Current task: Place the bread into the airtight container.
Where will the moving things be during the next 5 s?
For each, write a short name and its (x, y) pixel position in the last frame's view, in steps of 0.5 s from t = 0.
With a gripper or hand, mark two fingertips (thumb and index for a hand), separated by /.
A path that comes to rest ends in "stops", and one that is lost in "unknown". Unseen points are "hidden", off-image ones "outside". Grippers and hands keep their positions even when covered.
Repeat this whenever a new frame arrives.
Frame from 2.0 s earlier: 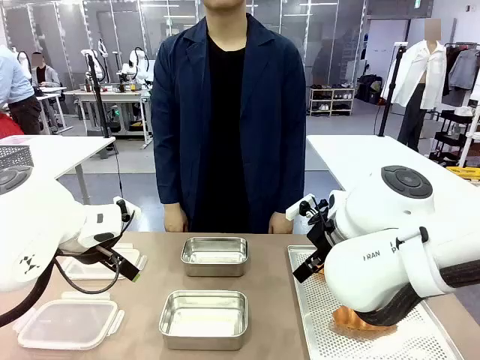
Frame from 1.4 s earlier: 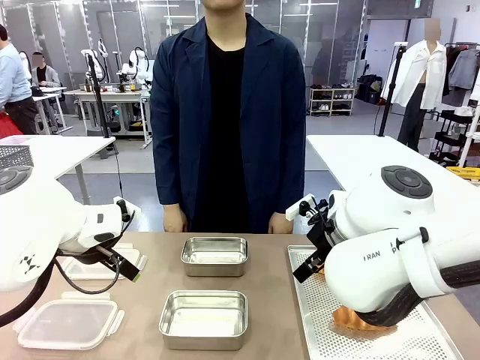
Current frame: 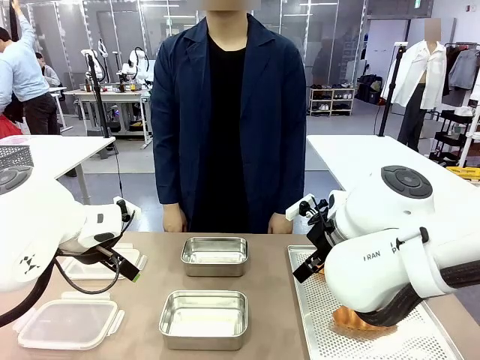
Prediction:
robot's left gripper: (137, 279)/(113, 262) (131, 260)/(107, 245) (70, 180)/(44, 171) outside outside stops
robot's right gripper: (324, 259)/(299, 278) (342, 235)/(315, 251) (415, 149)/(383, 164) outside outside outside outside (452, 147)/(448, 179) (410, 205)/(419, 239) (405, 219)/(415, 254) (399, 225)/(411, 259)

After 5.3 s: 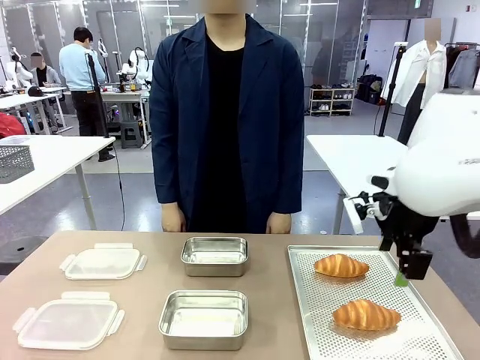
large croissant: (366, 315) (366, 315) (366, 315) (366, 315) (366, 316) (367, 318) (364, 298) (347, 275) (282, 265) (230, 277) (208, 295)
hand on the left: (183, 229)/(178, 236) (183, 229)/(178, 236) (184, 229)/(178, 236) (184, 229)/(178, 236) (185, 229)/(179, 236) (185, 229)/(179, 236) (185, 229)/(179, 236) (185, 229)/(179, 236) (187, 228)/(181, 235) (192, 227)/(186, 235) (203, 227)/(197, 235)
hand on the right: (268, 232)/(274, 239) (268, 232)/(274, 239) (268, 232)/(274, 239) (268, 232)/(274, 240) (269, 233)/(275, 240) (269, 233)/(275, 240) (269, 233)/(275, 240) (269, 233)/(275, 240) (270, 233)/(276, 240) (275, 234)/(281, 241) (285, 234)/(291, 241)
robot's right gripper: (385, 252)/(399, 284) (374, 273)/(386, 303) (365, 285)/(376, 314) (362, 296)/(371, 325) (359, 306)/(368, 333) (361, 314)/(366, 328) (365, 312)/(369, 323) (346, 270)/(350, 282) (274, 262)/(276, 273) (226, 274)/(226, 285) (208, 291)/(207, 302)

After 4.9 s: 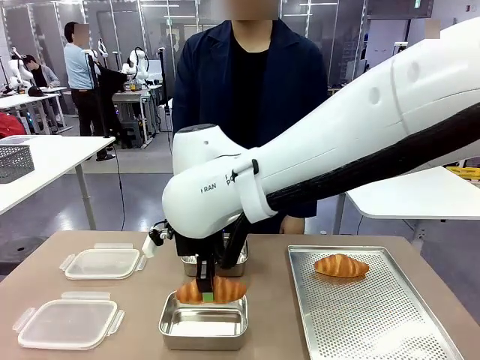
large croissant: (211, 291) (206, 301) (204, 306) (205, 318) (206, 326) stops
large translucent plastic lid: (68, 323) (68, 323) (68, 323) (68, 323) (68, 323) (68, 323) (68, 323) (68, 323) (68, 323) (68, 323) (74, 310)
hand on the left: (199, 227)/(194, 235) (208, 227)/(203, 235) (209, 227)/(204, 235) (202, 227)/(197, 235) (190, 227)/(185, 236) (177, 228)/(171, 236) (166, 229)/(161, 237) (157, 229)/(151, 237) (90, 258)/(82, 268) (23, 286)/(13, 299) (28, 299)/(24, 308)
hand on the right: (281, 234)/(287, 241) (293, 234)/(298, 241) (294, 234)/(300, 242) (290, 234)/(295, 242) (275, 235)/(281, 242) (262, 234)/(267, 242) (253, 234)/(259, 241) (246, 233)/(251, 241) (183, 251)/(187, 267) (120, 268)/(124, 292) (119, 292)/(114, 310)
robot's right gripper: (210, 289)/(209, 299) (205, 299)/(202, 310) (206, 295)/(201, 313) (207, 287)/(199, 314) (208, 287)/(200, 314) (208, 287)/(200, 314) (208, 287)/(200, 314) (223, 272)/(214, 296) (283, 236)/(270, 255) (395, 225)/(381, 237) outside

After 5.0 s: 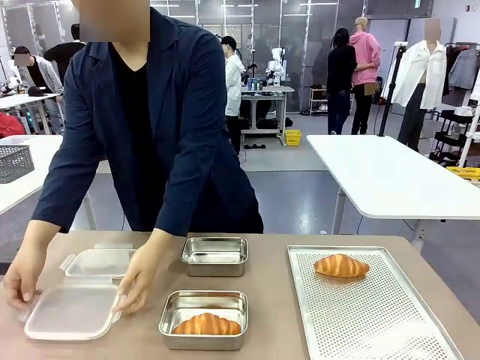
large translucent plastic lid: (74, 310) (155, 245) (199, 289) (204, 312) stops
hand on the left: (28, 299)/(24, 308) (107, 237)/(110, 248) (155, 288)/(143, 294) (162, 312)/(149, 315) (177, 302)/(165, 321) (198, 286)/(192, 327) (200, 285)/(207, 331) (192, 303)/(190, 342) (179, 315)/(168, 339) (180, 277)/(172, 293) (180, 239)/(176, 248)
hand on the right: (119, 292)/(114, 310) (201, 229)/(199, 241) (241, 288)/(252, 296) (246, 316)/(257, 324) (244, 318)/(255, 326) (235, 309)/(243, 330) (213, 283)/(211, 334) (221, 302)/(216, 340) (232, 311)/(235, 331) (251, 271)/(255, 286) (269, 232)/(275, 241)
robot's right gripper: outside outside outside outside outside outside outside outside (452, 145)/(438, 157) (470, 138)/(461, 154) (478, 137)/(476, 164)

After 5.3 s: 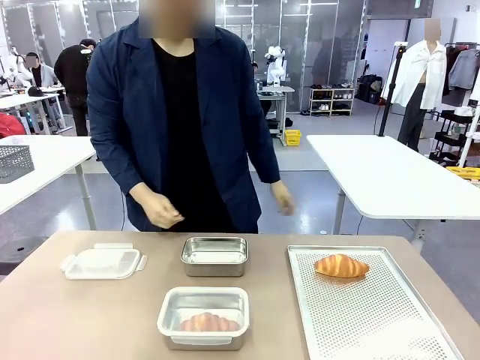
hand on the left: (181, 216)/(179, 220) (201, 210)/(201, 217) (173, 227)/(169, 231) (193, 211)/(191, 218) (189, 223)/(187, 229) (163, 226)/(159, 233) (161, 229)/(156, 236) (174, 229)/(169, 236) (183, 228)/(179, 235) (188, 228)/(184, 235) (188, 228)/(184, 235)
hand on the right: (280, 208)/(287, 214) (273, 212)/(275, 219) (273, 223)/(275, 231) (284, 219)/(285, 227) (271, 224)/(274, 232) (246, 227)/(250, 234) (247, 229)/(251, 236) (257, 231)/(261, 237) (264, 231)/(269, 238) (268, 230)/(272, 236) (268, 230)/(272, 236)
robot's right gripper: outside (446, 155)/(456, 187) (399, 185)/(412, 214) (399, 183)/(411, 213) (385, 199)/(396, 226) (352, 217)/(360, 240) (341, 232)/(347, 253) (337, 243)/(342, 263) (337, 251)/(342, 270) (339, 259)/(343, 277) (340, 265)/(342, 274)

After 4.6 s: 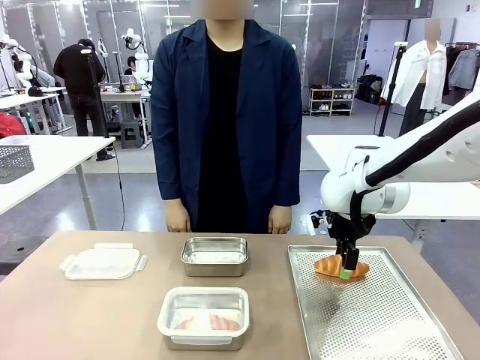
small croissant: (341, 266) (341, 254) (341, 242) (315, 220) (262, 208) (225, 222) (217, 234) (217, 239) (217, 244) (216, 258) (216, 258)
robot's right gripper: (339, 262)/(343, 277) (341, 266)/(342, 273) (343, 255)/(343, 260) (319, 213)/(320, 218) (255, 205)/(254, 210) (222, 222)/(220, 226) (218, 239)/(216, 244) (222, 237)/(219, 245) (221, 234)/(216, 250) stops

